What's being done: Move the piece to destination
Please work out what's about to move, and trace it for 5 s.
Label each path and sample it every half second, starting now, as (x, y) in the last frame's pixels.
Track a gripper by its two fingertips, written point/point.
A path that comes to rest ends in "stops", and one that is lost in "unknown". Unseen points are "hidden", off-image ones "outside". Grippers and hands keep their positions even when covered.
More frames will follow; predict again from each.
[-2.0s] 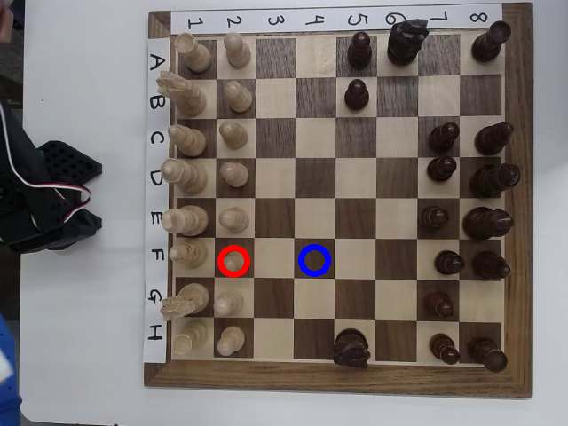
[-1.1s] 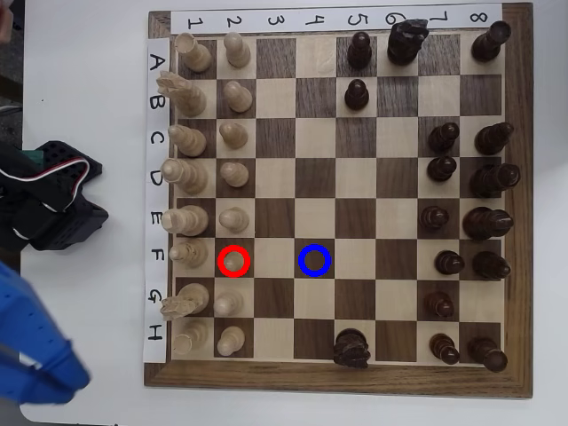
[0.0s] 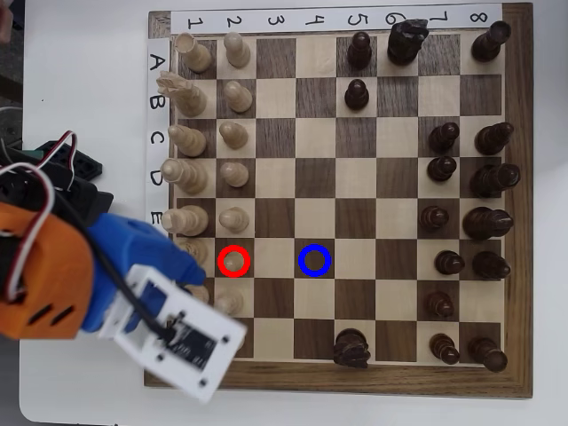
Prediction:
gripper: (206, 280)/(199, 289) (210, 252)/(200, 268) (217, 238)/(206, 258) (236, 241)/(225, 263) (245, 256)/(232, 276) (244, 258)/(232, 278) (245, 258)/(233, 277) (245, 256)/(233, 276) (247, 257)/(237, 273) (250, 261)/(245, 270) (250, 262)/(244, 271)

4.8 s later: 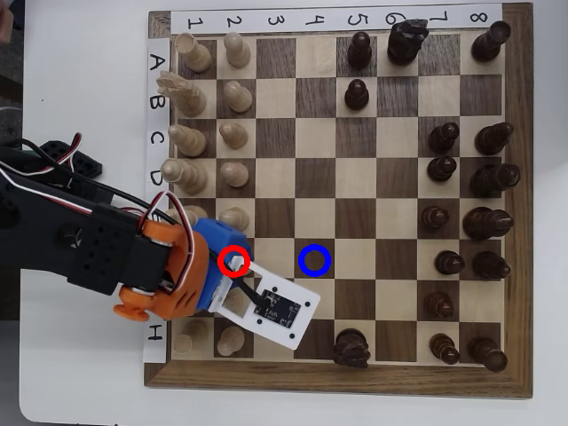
light wooden pawn: hidden hidden hidden (231, 269) (233, 271) (238, 269) (260, 261) (288, 256) (293, 268) (297, 272) (306, 265)
gripper: (250, 262)/(244, 271) (245, 260)/(240, 269) (230, 255)/(225, 264) (229, 261)/(223, 270) (233, 268)/(227, 277) (237, 264)/(231, 275) (249, 250)/(243, 263) (285, 248)/(279, 262) (307, 271)/(301, 283) (305, 266)/(299, 277) (316, 264)/(311, 274)

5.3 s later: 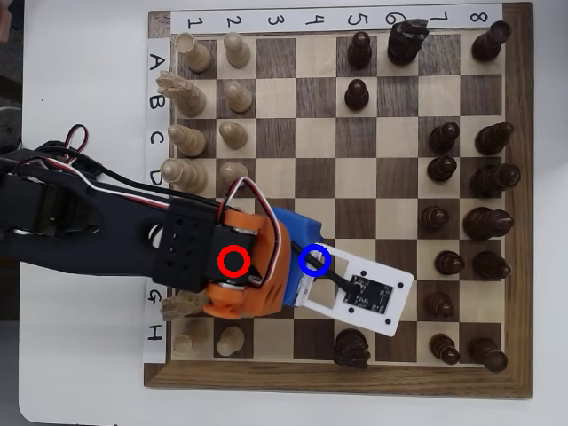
gripper: (323, 254)/(318, 264) (325, 251)/(320, 261) (326, 251)/(322, 261) (327, 251)/(319, 267) (328, 247)/(311, 283) (323, 230)/(309, 267) (305, 217)/(296, 245) (246, 183)/(246, 206) (185, 236)/(184, 239) (74, 338)/(74, 338) (40, 403)/(40, 403)

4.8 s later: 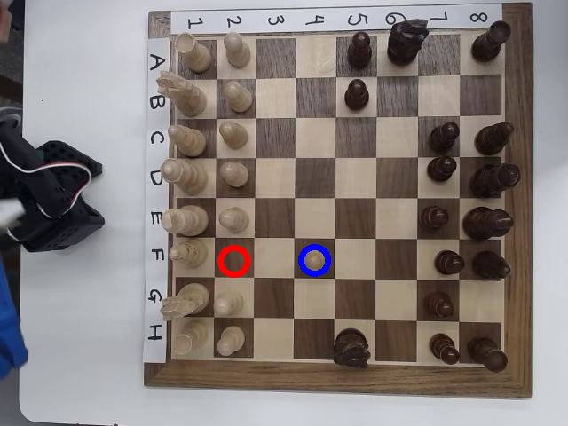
gripper: (35, 381)/(35, 381) outside outside outside (40, 399)/(40, 400) (49, 375)/(49, 375) (56, 357)/(56, 357) (62, 341)/(62, 341) (62, 340)/(62, 340) (59, 340)/(59, 340) (57, 340)/(57, 340)

